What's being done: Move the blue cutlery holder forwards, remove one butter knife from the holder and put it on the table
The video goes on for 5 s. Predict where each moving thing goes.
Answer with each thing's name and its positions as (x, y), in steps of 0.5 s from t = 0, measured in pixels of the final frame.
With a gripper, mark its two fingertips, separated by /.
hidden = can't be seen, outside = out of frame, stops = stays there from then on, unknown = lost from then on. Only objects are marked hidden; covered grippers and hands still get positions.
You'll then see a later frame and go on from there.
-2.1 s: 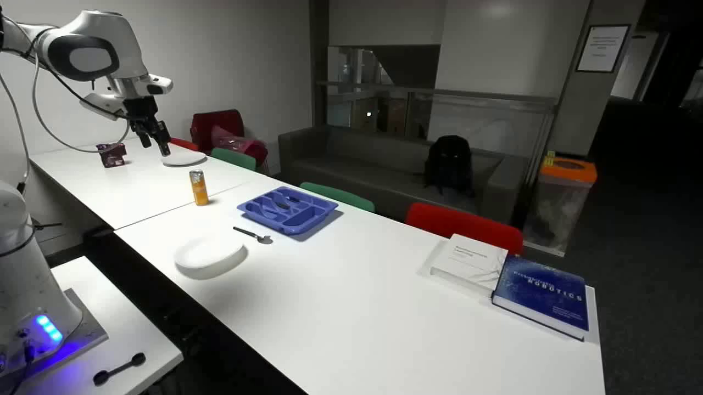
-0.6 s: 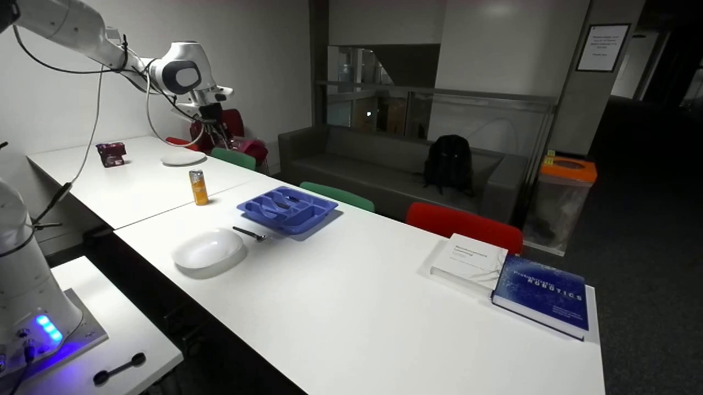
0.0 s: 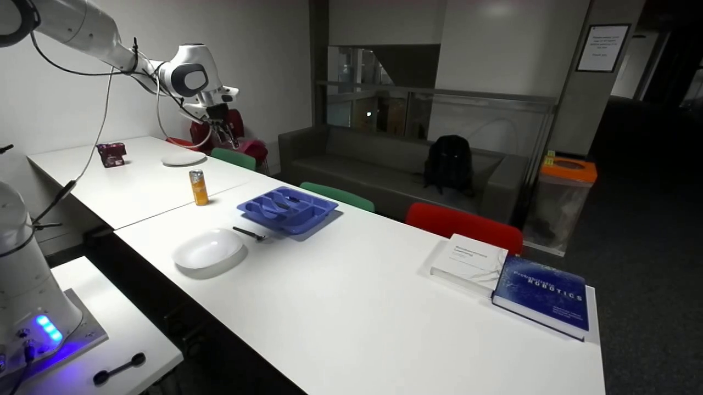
gripper: (238, 149)/(226, 143) (249, 177)/(238, 170) (260, 201)/(249, 193) (261, 199)/(249, 192) (263, 207)/(250, 200) (266, 211)/(254, 205) (269, 214)/(257, 208) (271, 216)/(259, 210) (270, 218)/(258, 212) (268, 221)/(256, 215) (265, 224)/(253, 218)

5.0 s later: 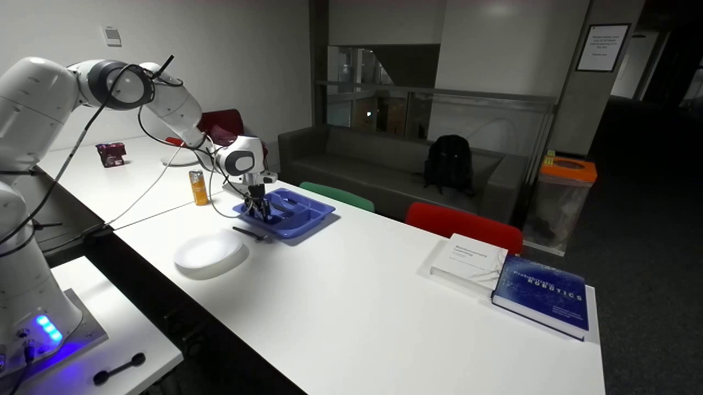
gripper: (265, 224)/(253, 218) (263, 220)/(252, 212) (259, 214)/(249, 205) (259, 213)/(249, 204) (261, 213)/(250, 205) (258, 219)/(247, 211) (255, 222)/(244, 215) (253, 225)/(241, 217) (254, 223)/(242, 216) (260, 200)/(248, 194) (268, 181)/(256, 177)

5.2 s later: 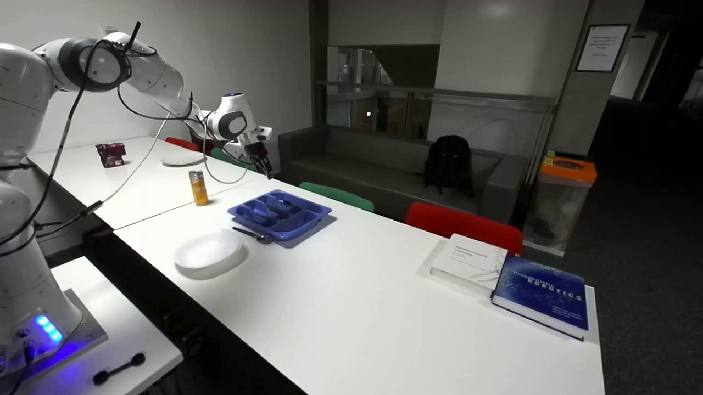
gripper: (271, 179)/(261, 173) (270, 181)/(268, 172) (263, 185)/(269, 174) (263, 188)/(270, 177) (267, 197)/(277, 187) (268, 201)/(279, 192) (267, 207)/(278, 198) (269, 209)/(281, 200) (274, 209)/(279, 205) stops

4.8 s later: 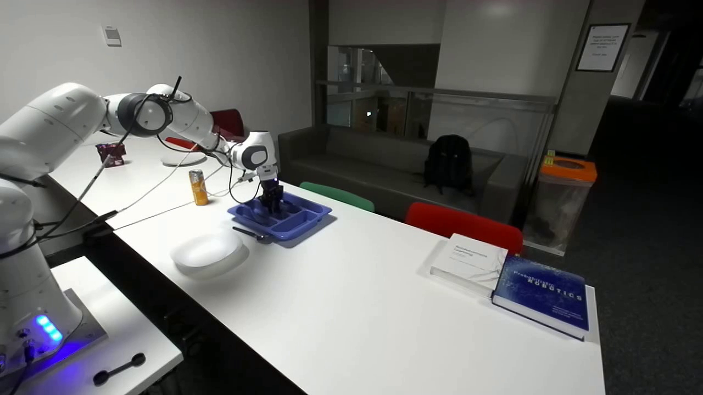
black-handled butter knife: (276, 210) (276, 210) (276, 210) (276, 210) (276, 209) (276, 204) (275, 192) (269, 182) (252, 183) (248, 186) (241, 188)
gripper: (272, 214)/(279, 210) (274, 213)/(280, 209) (276, 213)/(281, 210) (277, 213)/(280, 211) (279, 212)/(280, 210) (281, 208)/(282, 207) (287, 192)/(288, 190) (272, 182)/(273, 181) (252, 184)/(252, 183) (251, 186)/(251, 185) (246, 187)/(245, 186)

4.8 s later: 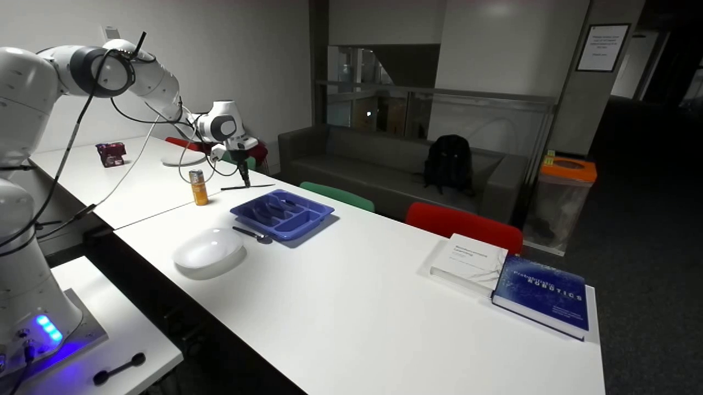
black-handled butter knife: (247, 187) (231, 190) (221, 194) (219, 198) (216, 201) (215, 204) (212, 208) (204, 217) (198, 224) (195, 229) (193, 232)
gripper: (249, 187)/(249, 186) (236, 187)/(236, 186) (219, 197)/(218, 196) (218, 203)/(217, 202) (218, 203)/(218, 202) (218, 203)/(218, 202) (215, 206)/(214, 205) (205, 217)/(205, 216) (200, 224)/(199, 223) (197, 229)/(196, 228) (195, 231)/(194, 230)

